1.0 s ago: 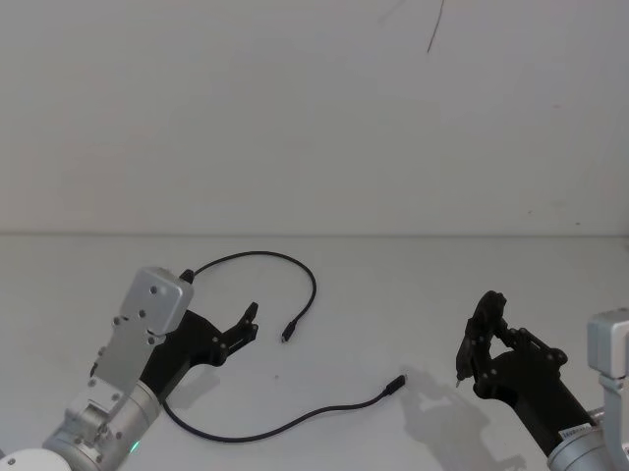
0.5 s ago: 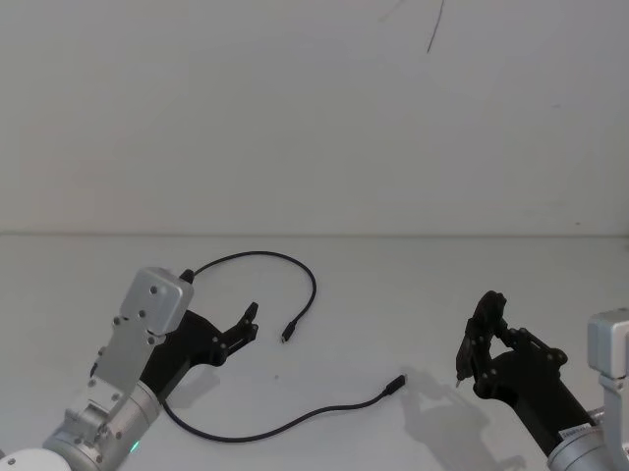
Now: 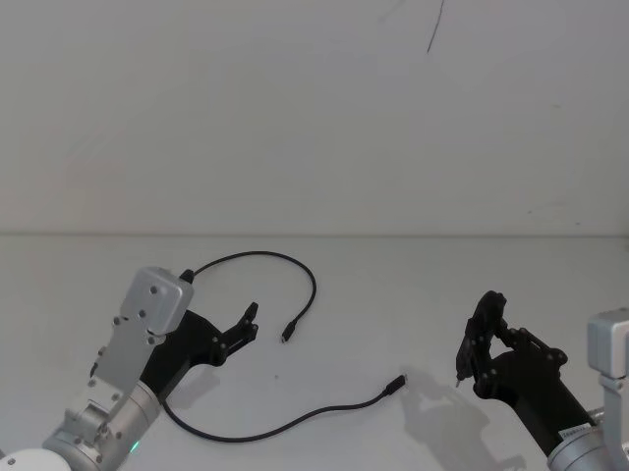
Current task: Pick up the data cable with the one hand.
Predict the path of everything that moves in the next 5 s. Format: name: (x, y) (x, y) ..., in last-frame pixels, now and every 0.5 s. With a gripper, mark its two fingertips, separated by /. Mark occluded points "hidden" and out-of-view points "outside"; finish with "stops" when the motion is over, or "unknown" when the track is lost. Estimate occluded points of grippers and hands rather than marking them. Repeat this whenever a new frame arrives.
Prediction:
robot's left gripper: (195, 270)/(256, 304) (195, 270)/(256, 304) (195, 270)/(256, 304) (220, 278)/(275, 320) (250, 310)/(293, 363) (258, 350)/(293, 407) (279, 361)/(313, 417) (292, 364)/(325, 419) (296, 368)/(328, 421) (292, 379)/(320, 425) (297, 393)/(310, 414)

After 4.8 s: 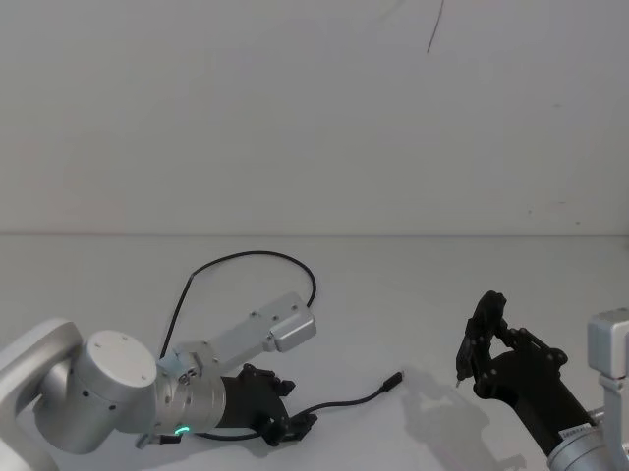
black data cable: (257, 350) (249, 345) (248, 341) (246, 337) (243, 335) (239, 335) stops
black test pen: (479, 335) (479, 335) (489, 327) (508, 303) (501, 289) (478, 288) (455, 286) (442, 287) (436, 291) (438, 291) (441, 293)
robot's left gripper: (296, 388)/(314, 418) (299, 400)/(303, 408) (301, 396)/(303, 400) (294, 384)/(296, 388) (273, 380)/(274, 385) (264, 380)/(265, 385) stops
robot's right gripper: (474, 327)/(492, 322) (474, 326)/(492, 322) (482, 322)/(500, 318) (503, 294)/(522, 289) (519, 260)/(535, 257) (495, 262)/(507, 263) (458, 271)/(469, 272) (441, 274)/(452, 276) (439, 277)/(450, 279) (441, 278)/(453, 279) (443, 280)/(455, 281)

